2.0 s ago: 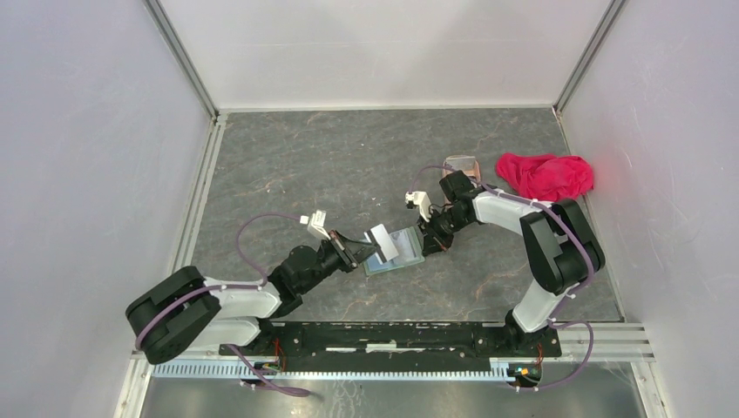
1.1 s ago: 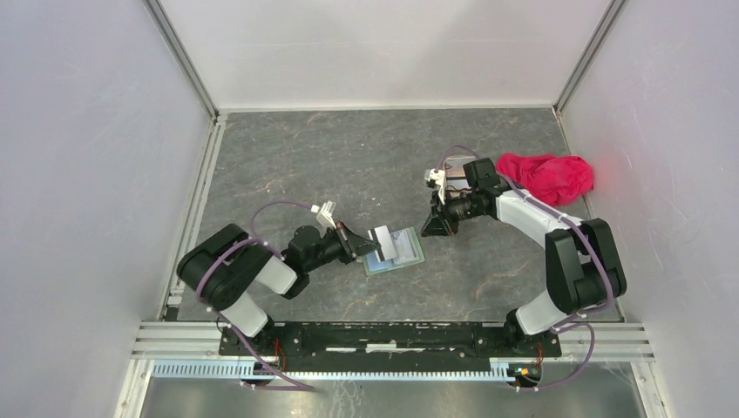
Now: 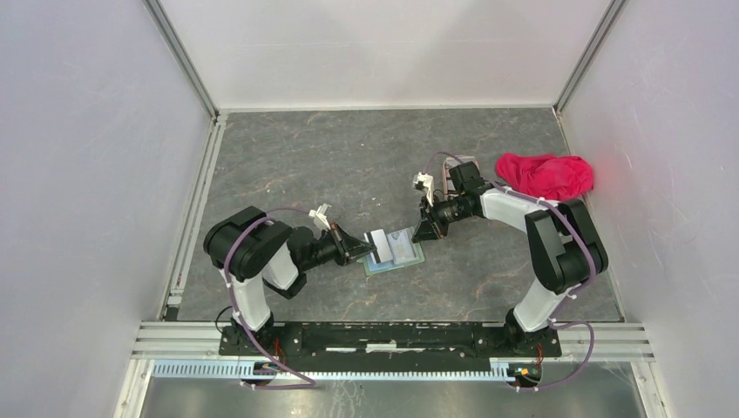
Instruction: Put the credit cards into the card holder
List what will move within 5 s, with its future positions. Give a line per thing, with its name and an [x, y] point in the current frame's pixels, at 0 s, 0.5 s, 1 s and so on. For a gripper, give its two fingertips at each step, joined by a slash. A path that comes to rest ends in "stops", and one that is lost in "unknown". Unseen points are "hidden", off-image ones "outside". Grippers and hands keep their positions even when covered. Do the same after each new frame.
silver credit card with black stripe: [379, 246] [379, 246] [380, 247] [382, 249] [385, 249] [385, 249] [387, 249] [387, 250] [389, 250] [393, 247] [401, 245]
robot's left gripper: [376, 246]/[376, 246] [376, 247]/[376, 247] [377, 248]/[377, 248] [379, 249]/[379, 249] [378, 251]/[378, 251] [381, 252]/[381, 252] [382, 252]/[382, 252] [382, 253]/[382, 253] [384, 253]/[384, 253] [387, 250]/[387, 250] [395, 247]/[395, 247]

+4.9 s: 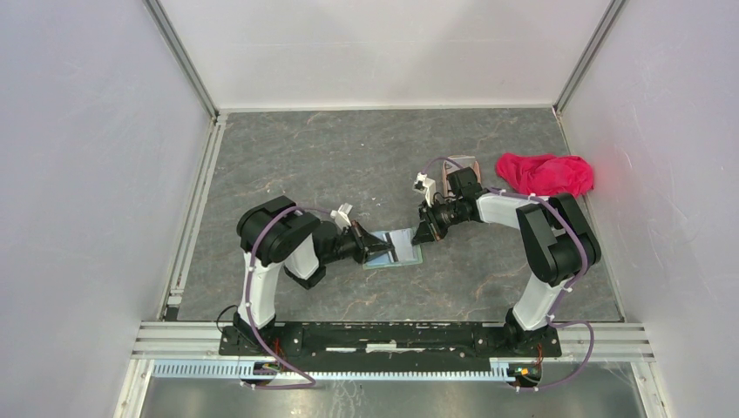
silver credit card with black stripe: [401, 245] [403, 245] [403, 245] [403, 245] [404, 245] [407, 245] [410, 245] [412, 245] [416, 246] stops
robot's left gripper: [394, 247]/[394, 247] [395, 245]/[398, 242] [395, 244]/[399, 242] [388, 244]/[397, 240] [388, 243]/[397, 239] [395, 242]/[404, 238] [399, 240]/[408, 237] [404, 242]/[413, 240] [408, 243]/[418, 242] [410, 243]/[421, 243] [410, 243]/[424, 243]
robot's right gripper: [412, 243]/[412, 242] [412, 239]/[413, 238] [402, 244]/[402, 244] [404, 245]/[404, 245] [404, 246]/[404, 246] [419, 232]/[419, 232] [430, 242]/[430, 242] [429, 245]/[429, 245] [430, 245]/[430, 245] [430, 242]/[430, 242] [430, 235]/[431, 233]

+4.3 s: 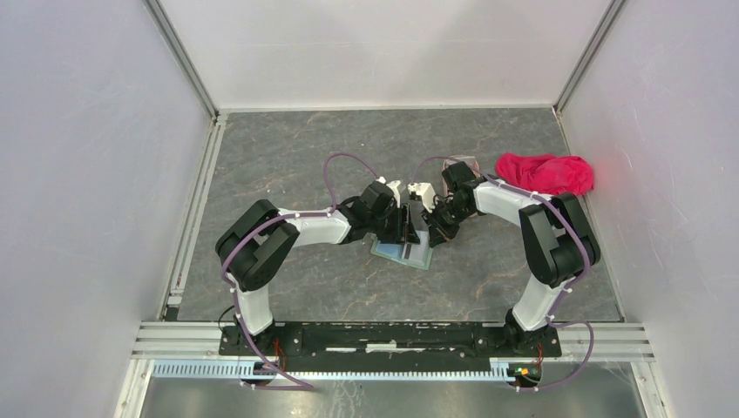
robot's left gripper: [408, 243]/[419, 243] [410, 245]/[423, 246] [405, 227]/[420, 228] [363, 235]/[387, 237] [371, 237]/[397, 238] [372, 241]/[386, 243] [377, 241]/[380, 241] [377, 244]/[377, 244] [384, 247]/[384, 247] stops
robot's right gripper: [430, 244]/[430, 244] [431, 237]/[431, 236] [433, 230]/[434, 226] [437, 234]/[442, 228] [435, 238]/[439, 235] [435, 238]/[439, 234] [435, 238]/[440, 235] [436, 237]/[442, 234] [434, 236]/[437, 235] [435, 235]/[435, 235] [414, 228]/[414, 228]

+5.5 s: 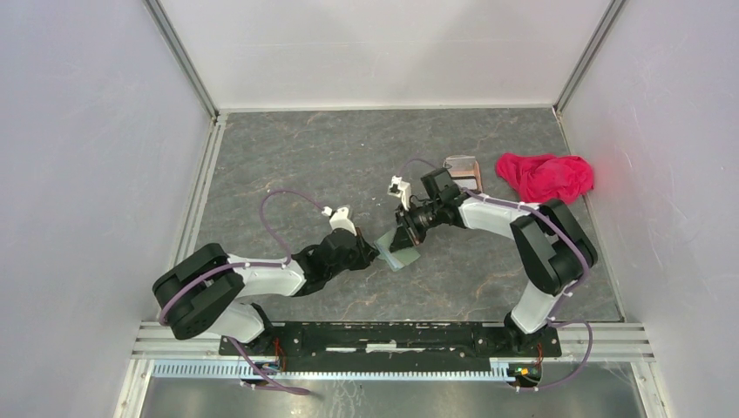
green card holder: [397, 248] [396, 249] [394, 250] [391, 251] [386, 254] [381, 258] stops
robot's left gripper: [376, 251]/[376, 251] [373, 251]/[373, 251] [375, 250]/[375, 250] [375, 249]/[375, 249] [376, 250]/[376, 250] [372, 249]/[372, 249] [375, 249]/[380, 249] [375, 248]/[383, 248] [364, 241]/[377, 243] [367, 243]/[377, 245] [368, 246]/[371, 247]
robot's right gripper: [390, 249]/[391, 248] [394, 236]/[394, 231] [405, 242]/[405, 242] [394, 250]/[394, 250] [392, 251]/[392, 251] [384, 260]/[384, 260] stops

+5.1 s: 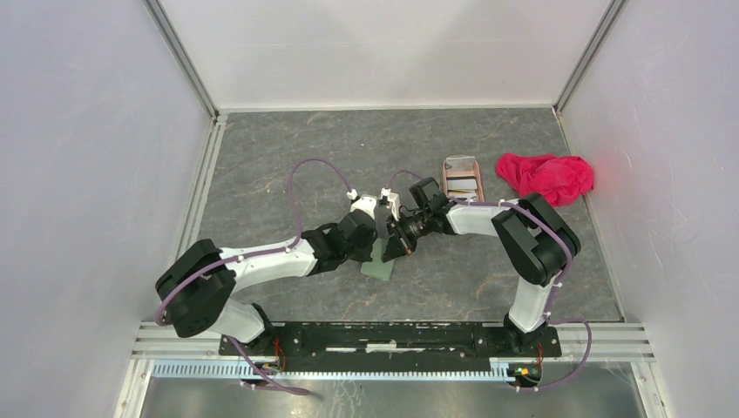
robot's left gripper: [369, 247]/[370, 248] [369, 247]/[369, 247] [372, 247]/[372, 247] [376, 251]/[376, 251] [375, 252]/[375, 252] [377, 253]/[377, 253] [378, 259]/[378, 259] [361, 251]/[368, 253] [345, 250]/[372, 257] [361, 246]/[377, 250] [366, 249]/[374, 252]

